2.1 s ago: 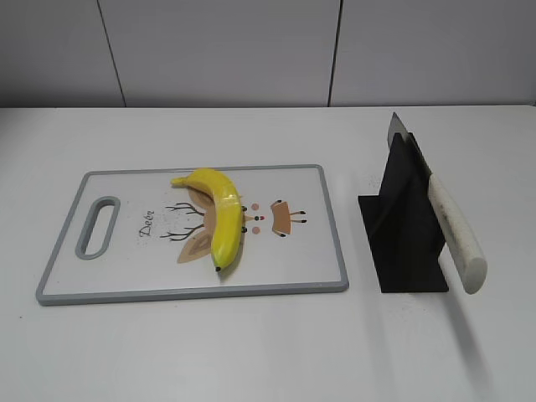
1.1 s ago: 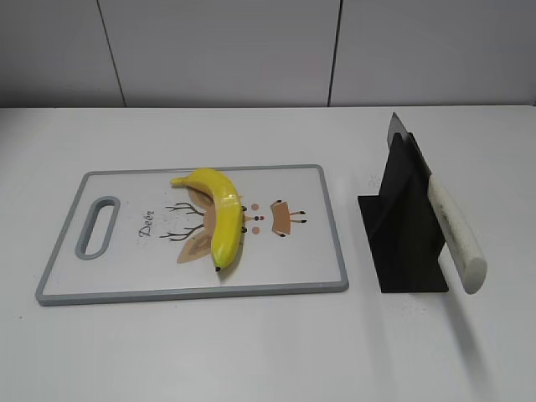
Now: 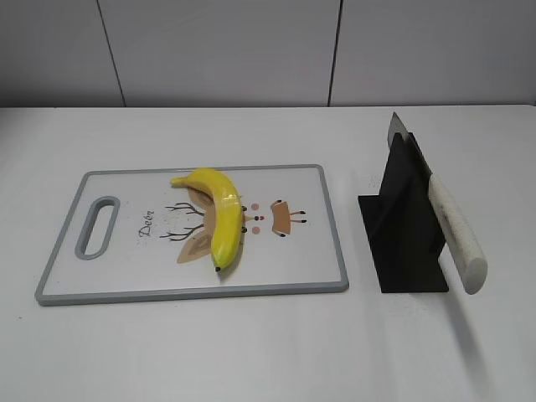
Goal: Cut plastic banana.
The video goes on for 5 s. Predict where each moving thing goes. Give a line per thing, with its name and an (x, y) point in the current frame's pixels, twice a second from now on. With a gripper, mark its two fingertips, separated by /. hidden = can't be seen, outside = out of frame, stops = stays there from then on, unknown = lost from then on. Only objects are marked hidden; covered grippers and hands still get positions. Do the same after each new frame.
white-handled kitchen knife: (437, 202) (437, 202) (437, 202) (437, 202) (437, 202) (447, 182) (458, 134) (443, 65) (379, 49) (307, 77) (259, 106)
robot's left gripper: outside outside outside outside outside outside outside outside outside outside/(23, 40) (153, 51)/(151, 100)
robot's right gripper: outside (456, 233)/(523, 227) (417, 253)/(479, 250) (434, 262)/(467, 261) (442, 264)/(460, 263) (443, 243)/(462, 243) (468, 175)/(488, 175) (487, 110)/(505, 106) (440, 77)/(449, 66) (384, 107)/(386, 95) (347, 119)/(344, 107)

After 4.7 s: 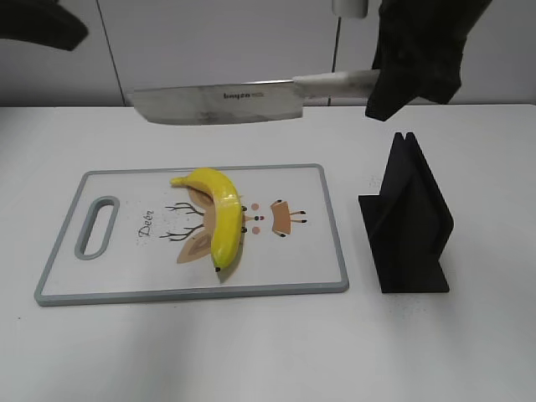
white-handled kitchen knife: (278, 96) (248, 112) (250, 113) (253, 118) (255, 158) (254, 170) (253, 144) (250, 76) (252, 60) (280, 56) (326, 59)
robot's left gripper: outside/(91, 44) (162, 77)/(159, 121) (175, 103)/(174, 128) (175, 121)/(175, 121) (194, 173)/(194, 173) (199, 209)/(199, 209) (190, 190)/(190, 191) (163, 80)/(163, 81) (165, 51)/(167, 67) outside/(177, 26) outside/(75, 32)
robot's right gripper: (368, 114)/(366, 102) (342, 124)/(339, 112) (333, 124)/(331, 113) (335, 129)/(333, 119) (328, 173)/(327, 164) (326, 208)/(325, 198) (323, 181)/(323, 171) (334, 88)/(335, 74) (335, 81)/(335, 68) (337, 79)/(338, 67) (370, 81)/(380, 74)

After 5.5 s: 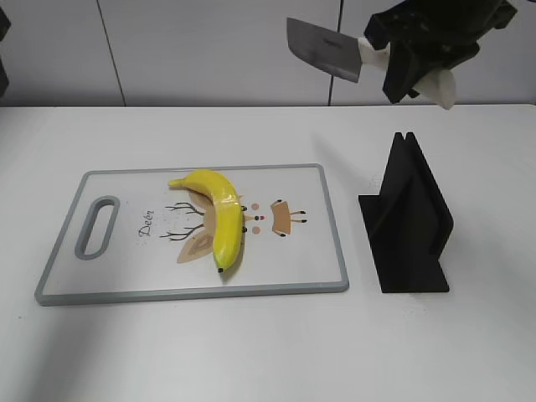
white-handled kitchen knife: (370, 62) (449, 95) (455, 122) (453, 153) (450, 180) (447, 196) (444, 200) (441, 203) stops
robot's left gripper: outside/(1, 93) outside outside stops
robot's right gripper: (391, 93)/(406, 90) (461, 132)/(479, 132) (457, 167)/(475, 168) (455, 180)/(473, 181) (458, 233)/(476, 234) (429, 237)/(485, 242) (485, 236)/outside outside outside stops

